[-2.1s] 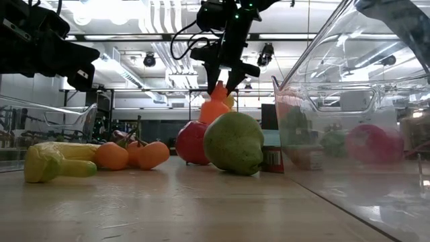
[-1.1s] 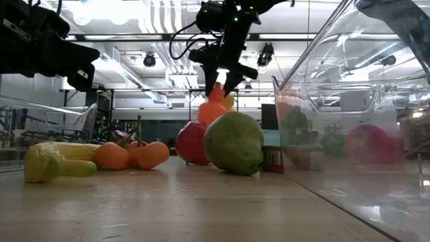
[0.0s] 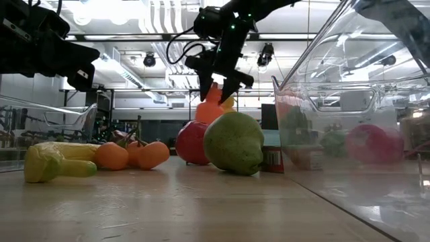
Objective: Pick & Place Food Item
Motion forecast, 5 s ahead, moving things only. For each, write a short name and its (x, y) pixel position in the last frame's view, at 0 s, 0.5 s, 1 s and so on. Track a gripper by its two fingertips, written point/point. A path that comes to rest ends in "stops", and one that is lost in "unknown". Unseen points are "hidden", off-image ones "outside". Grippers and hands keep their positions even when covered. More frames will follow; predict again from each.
robot's right gripper: (202, 99)/(218, 103) (199, 96)/(215, 100) (198, 95)/(214, 99) (217, 78)/(233, 83) (269, 69)/(285, 69) (295, 77)/(317, 79) (308, 109)/(332, 116) (307, 109)/(330, 115) (316, 115)/(339, 121) (314, 124)/(337, 129) (321, 139)/(345, 141)

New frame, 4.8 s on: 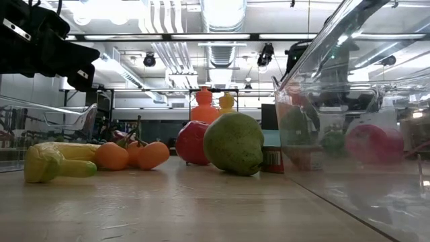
green bottle: (335, 143) (335, 143) (335, 143) (333, 143) (330, 143) (322, 143) (309, 143) stops
robot's right gripper: (320, 132)/(343, 136) (319, 143)/(341, 145) (319, 144)/(342, 146) (314, 151)/(337, 153) (318, 152)/(332, 153) (321, 154)/(330, 154) (319, 155)/(330, 156) (317, 121)/(328, 123) (317, 76)/(325, 80) (309, 73)/(316, 76) (317, 85)/(323, 87)

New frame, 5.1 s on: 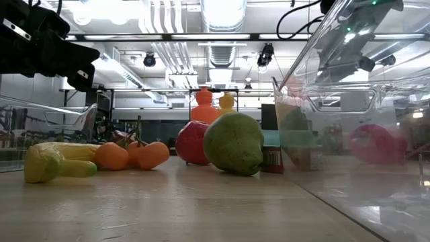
robot's right gripper: (316, 84)/(324, 87) (317, 98)/(329, 104) (320, 112)/(328, 116) (327, 108)/(333, 110) (329, 128)/(328, 126) (327, 140)/(324, 137) (328, 151)/(326, 148) (328, 153)/(325, 150) stops

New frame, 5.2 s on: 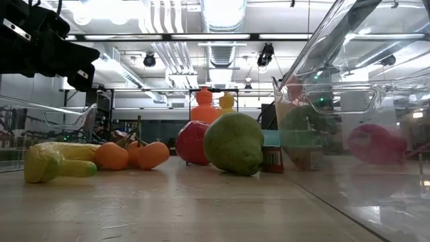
green bottle: (306, 143) (306, 143) (306, 143) (306, 143) (303, 137) (297, 118) (298, 99) (303, 93) (307, 89) (307, 87) (300, 85)
robot's right gripper: (326, 153)/(324, 151) (325, 153)/(324, 152) (325, 153)/(324, 152) (326, 153)/(325, 152) (325, 150)/(325, 149) (327, 127)/(332, 128) (308, 83)/(319, 96) (300, 74)/(313, 90) (300, 54)/(313, 67) (297, 48)/(309, 57) (288, 53)/(299, 56)

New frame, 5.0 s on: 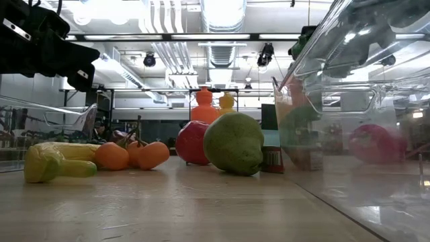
green bottle: (300, 85) (284, 82) (263, 84) (261, 88) (259, 92) (254, 95) (238, 94) (233, 95) (234, 100) (228, 108) (224, 112)
robot's right gripper: (288, 53)/(299, 56) (270, 52)/(276, 54) (251, 53)/(254, 55) (249, 63)/(252, 65) (248, 63)/(249, 64) (244, 64)/(244, 64) (226, 58)/(227, 57) (222, 61)/(224, 59) (220, 65)/(223, 63) (214, 73)/(216, 72) (210, 77)/(212, 76)

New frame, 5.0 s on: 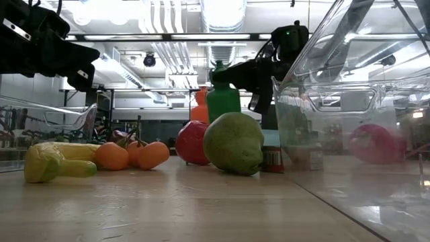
green bottle: (224, 112) (226, 115) (226, 115) (227, 116) (228, 118) (228, 118) (228, 118) (228, 123) (232, 131) hidden hidden
robot's right gripper: (210, 77)/(212, 76) (212, 79)/(215, 80) (212, 79)/(215, 80) (213, 84)/(216, 85) (213, 85)/(216, 86) (213, 85)/(216, 86) (213, 86)/(216, 87) (213, 88)/(217, 89) (213, 87)/(217, 89) (215, 60)/(215, 65) (237, 12)/(223, 33)

